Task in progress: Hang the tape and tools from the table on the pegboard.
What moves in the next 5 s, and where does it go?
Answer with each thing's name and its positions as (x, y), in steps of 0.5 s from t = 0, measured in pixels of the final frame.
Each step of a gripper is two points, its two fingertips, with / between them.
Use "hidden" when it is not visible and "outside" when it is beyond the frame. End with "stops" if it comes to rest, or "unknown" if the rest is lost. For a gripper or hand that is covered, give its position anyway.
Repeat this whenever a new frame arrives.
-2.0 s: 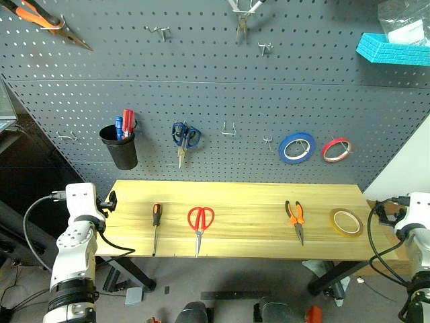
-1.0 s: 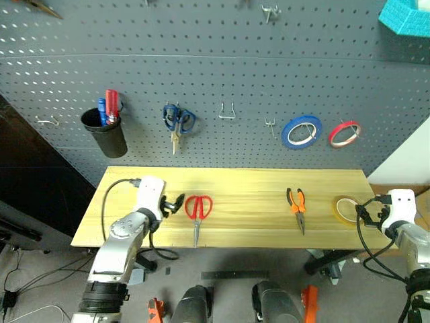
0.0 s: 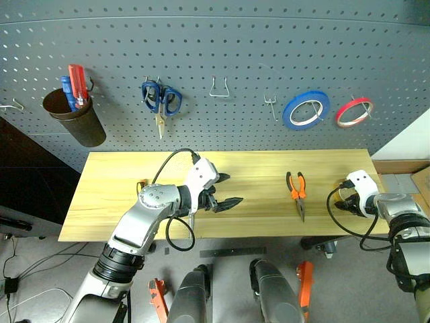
yellow tape roll: (349, 192) (343, 180) (326, 157) (290, 121) (274, 114) (266, 114) stops
orange and black pliers: (298, 194) (298, 194) (297, 194) (298, 193) (297, 194) (296, 193) (295, 192) (295, 193) (293, 194) (243, 159) (219, 36)
left gripper: (230, 176)/(243, 199) (227, 172)/(240, 194) (223, 163)/(236, 185) (218, 150)/(233, 171) (216, 143)/(232, 166) (214, 151)/(228, 175) (218, 164)/(227, 190) (216, 165)/(226, 190) (207, 164)/(219, 186) (166, 149)/(185, 165) (150, 136)/(173, 151)
right gripper: (335, 204)/(350, 196) (335, 193)/(344, 188) (316, 174)/(321, 170) (277, 144)/(282, 140) (265, 142)/(276, 134) (270, 163)/(298, 149) (286, 176)/(309, 176) (287, 182)/(301, 182) (288, 185)/(296, 185) (239, 148)/(247, 147) (214, 42)/(223, 40)

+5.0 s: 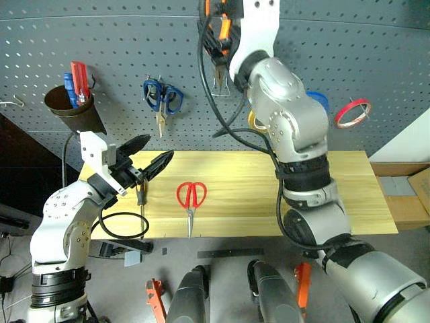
orange and black pliers: (219, 36) (220, 45) (223, 73) (224, 79) (223, 81) (224, 83) (224, 84) (224, 85) (229, 85) stops
red-handled scissors: (191, 203) (192, 203) (193, 203) (193, 203) (192, 203) (194, 204) (190, 194) (176, 175) (153, 142) (163, 119) (171, 116)
left gripper: (150, 136)/(173, 151) (163, 126)/(186, 142) (168, 125)/(191, 140) (164, 145)/(188, 153) (173, 210)/(197, 211) (187, 211)/(197, 211) (183, 201)/(189, 202) (169, 181)/(173, 182) (143, 149)/(150, 151) (153, 127)/(159, 129) (165, 128)/(173, 131)
right gripper: (214, 42)/(223, 40) (215, 55)/(224, 53) (214, 81)/(226, 79) (215, 120)/(241, 105) (205, 183)/(223, 159) (210, 199)/(224, 171) (226, 195)/(240, 166) (242, 184)/(256, 154) (236, 169)/(249, 135) (236, 164)/(251, 131) (234, 157)/(250, 124)

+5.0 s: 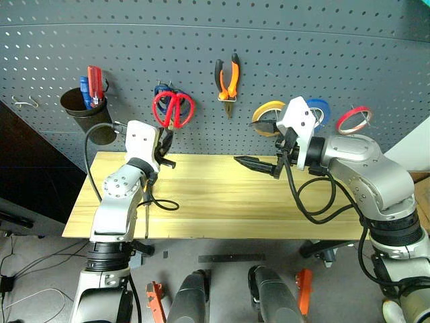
orange and black pliers: (228, 85) (223, 85) (226, 84) (220, 83) (219, 81) (219, 81) (221, 83) (223, 85) (226, 87) (227, 90) (225, 92)
red-handled scissors: (171, 116) (165, 115) (166, 114) (162, 113) (160, 112) (160, 112) (162, 113) (165, 114) (168, 114) (170, 116) (169, 118)
black and orange screwdriver: (147, 205) (144, 205) (146, 205) (142, 207) (137, 196) (115, 139) (86, 96) (57, 54) (81, 86) (101, 107) (100, 109)
left gripper: (165, 128)/(173, 131) (144, 181)/(170, 181) (135, 187)/(151, 187) (138, 189)/(146, 189) (131, 179)/(139, 178) (109, 125)/(118, 124) (79, 81)/(89, 79) (49, 37)/(60, 35) (50, 25)/(83, 24) (91, 32)/(143, 38) (160, 80)/(198, 93)
right gripper: (234, 157)/(250, 124) (220, 172)/(239, 149) (202, 182)/(223, 161) (196, 177)/(218, 152) (191, 168)/(212, 136) (191, 159)/(206, 120) (187, 141)/(205, 101) (184, 122)/(204, 82) (188, 117)/(208, 78) (215, 133)/(237, 100) (246, 164)/(266, 136)

